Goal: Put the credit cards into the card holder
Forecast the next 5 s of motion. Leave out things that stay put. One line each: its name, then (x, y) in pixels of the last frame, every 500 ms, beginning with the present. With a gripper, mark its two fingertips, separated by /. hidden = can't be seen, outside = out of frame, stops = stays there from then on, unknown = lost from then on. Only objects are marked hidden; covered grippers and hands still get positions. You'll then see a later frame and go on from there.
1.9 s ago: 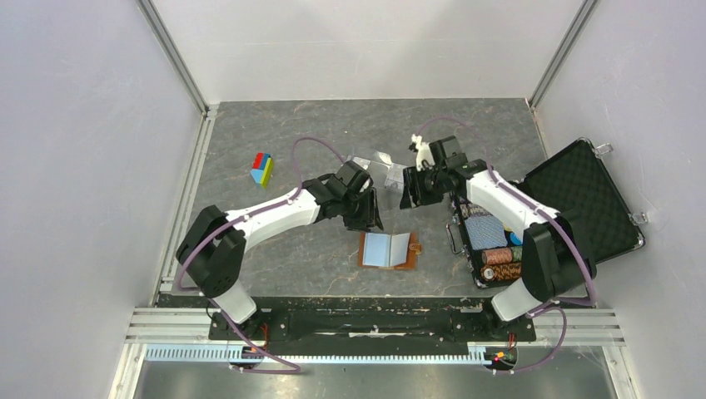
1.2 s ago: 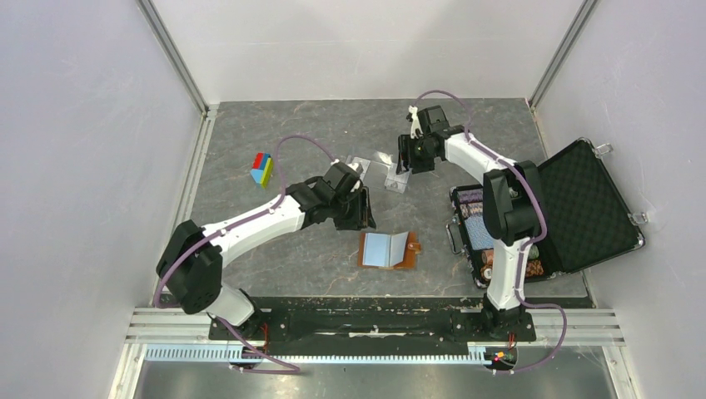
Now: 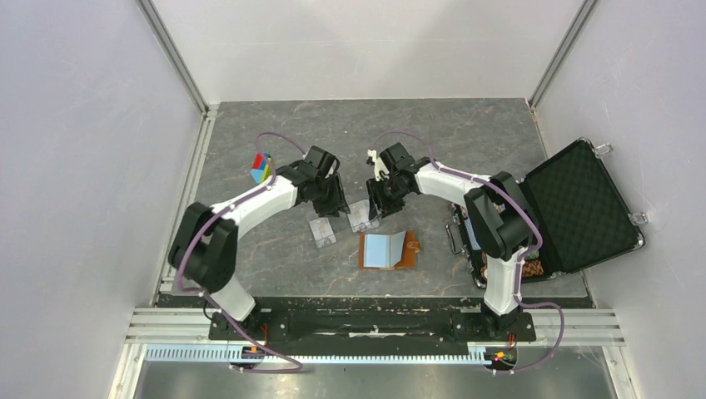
robot's left gripper: (339, 214)/(349, 211) (338, 202)/(349, 200) (333, 214)/(345, 211) (351, 218)/(360, 216) (350, 218)/(357, 216) (351, 217)/(356, 216) (347, 220)/(352, 219) (351, 220)/(351, 220) (352, 219)/(352, 219) (354, 214)/(357, 213) (360, 209)/(363, 208)

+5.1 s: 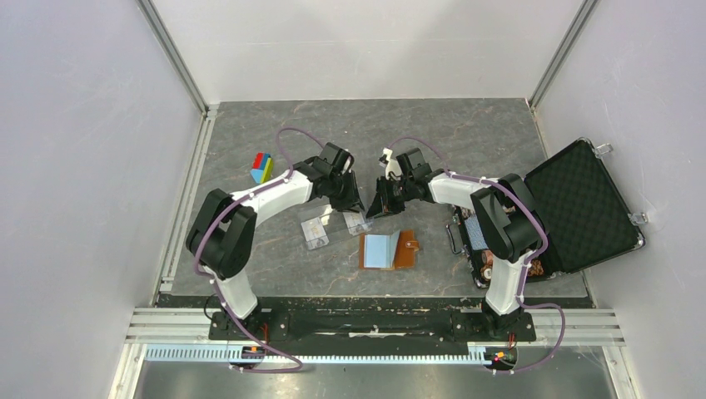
robot's left gripper: (360, 210)/(363, 209) (351, 217)/(356, 215) (340, 227)/(358, 223) (355, 225)/(363, 223) (352, 224)/(362, 222) (355, 221)/(355, 221) (357, 218)/(358, 218) (355, 220)/(358, 219) (357, 221)/(358, 221) (356, 218)/(363, 216) (356, 223)/(358, 222)

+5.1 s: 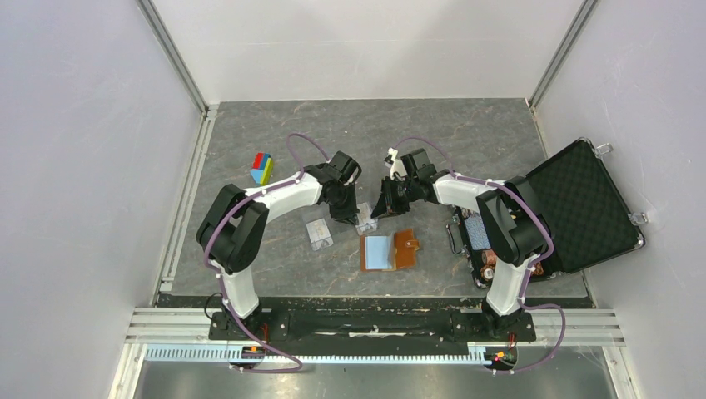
robot's left gripper: (356, 223)/(357, 222) (358, 221)/(359, 221) (357, 217)/(365, 215) (340, 220)/(351, 218) (332, 209)/(344, 206) (335, 212)/(347, 209) (343, 215)/(352, 212) (350, 217)/(350, 217) (354, 217)/(355, 217) (355, 215)/(358, 215) (350, 215)/(360, 214)
robot's right gripper: (373, 216)/(374, 217) (373, 216)/(374, 217) (373, 217)/(373, 217) (367, 211)/(377, 212) (374, 224)/(379, 223) (392, 233)/(394, 232) (403, 243)/(403, 243) stops

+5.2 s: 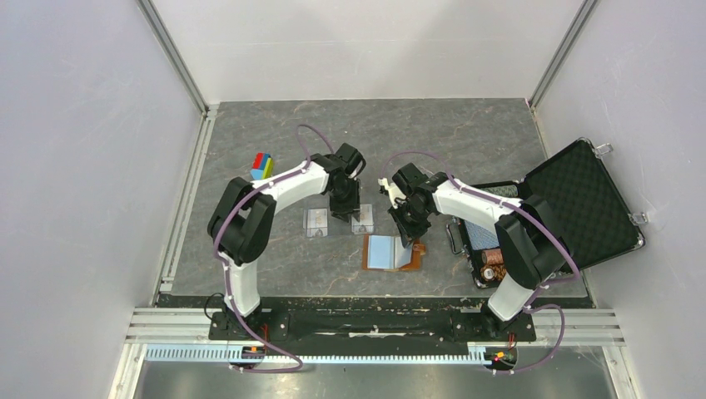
clear plastic card tray: (339, 218) (342, 218) (345, 218) (345, 218) (348, 219) stops
white credit card: (363, 217) (367, 217) (369, 217) (368, 217) (372, 219) (375, 220) stops
robot's left gripper: (349, 220)/(358, 219) (357, 221)/(357, 221) (361, 219)/(362, 219) (361, 216)/(368, 216) (354, 220)/(365, 220) (367, 224)/(368, 224) (367, 222)/(371, 222) (367, 224)/(368, 224) (368, 223)/(368, 223) (370, 220)/(371, 220) (366, 215)/(374, 215)

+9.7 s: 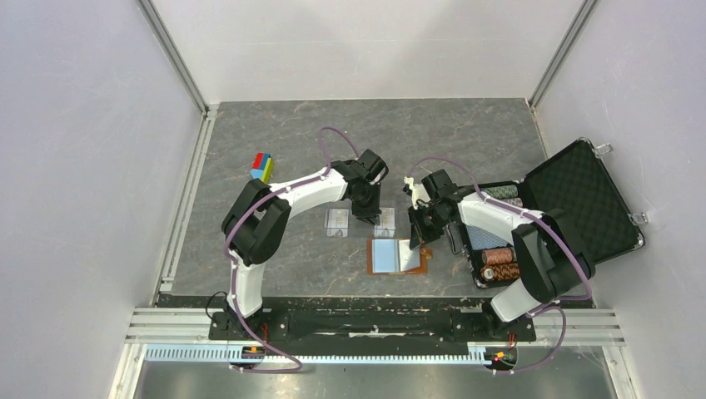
clear plastic card tray: (361, 219) (362, 219) (362, 219) (364, 219) (365, 219) (365, 219) (369, 219) (372, 219) stops
white credit card: (384, 222) (385, 222) (385, 222) (387, 222) (388, 222) (388, 222) (392, 222) (396, 221) (397, 220) (398, 218) (395, 210)
robot's left gripper: (376, 223)/(378, 223) (380, 222)/(380, 222) (374, 220)/(382, 219) (380, 224)/(380, 224) (380, 223)/(382, 223) (380, 219)/(388, 219) (382, 226)/(383, 226) (387, 225)/(387, 225) (392, 222)/(392, 222) (399, 220)/(400, 220) (393, 215)/(393, 215)

